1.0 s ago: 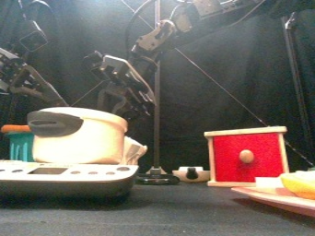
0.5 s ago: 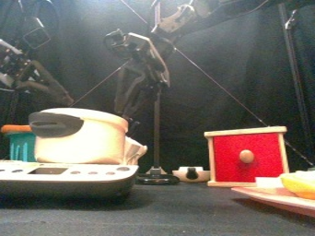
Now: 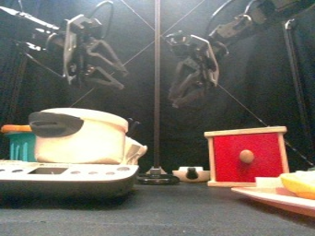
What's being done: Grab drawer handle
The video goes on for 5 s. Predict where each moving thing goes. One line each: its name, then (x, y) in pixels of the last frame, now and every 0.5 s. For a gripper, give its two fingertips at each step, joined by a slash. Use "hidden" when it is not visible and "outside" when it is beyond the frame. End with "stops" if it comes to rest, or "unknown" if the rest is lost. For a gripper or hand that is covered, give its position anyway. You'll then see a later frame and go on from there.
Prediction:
wooden box with red drawer: (246, 157) (246, 157) (246, 157) (246, 157) (248, 157) (249, 157) (249, 157) (245, 157) (231, 157) (218, 157) (216, 157)
left gripper: (127, 73)/(123, 88) (192, 97)/(181, 111) (224, 117)/(212, 134) (226, 126)/(212, 141) (229, 133)/(213, 148) (229, 134)/(214, 150) (226, 138)/(212, 155) (222, 139)/(208, 155) (211, 139)/(196, 154) (197, 136)/(184, 152) (193, 133)/(180, 149)
right gripper: (170, 99)/(175, 106) (211, 103)/(215, 108) (229, 122)/(232, 124) (242, 134)/(246, 135) (241, 138)/(245, 140) (255, 131)/(258, 132) (270, 135)/(274, 136) (268, 137)/(272, 138) (260, 136)/(264, 137) (255, 135)/(259, 136) (255, 134)/(260, 134)

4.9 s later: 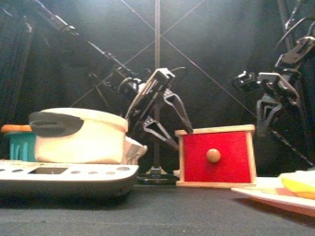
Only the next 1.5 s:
left gripper: (191, 133)/(178, 148) (206, 138)/(191, 154) (214, 140)/(198, 159) (218, 144)/(202, 163)
right gripper: (259, 135)/(263, 136) (238, 124)/(242, 125) (228, 127)/(232, 128) (224, 128)/(228, 129)

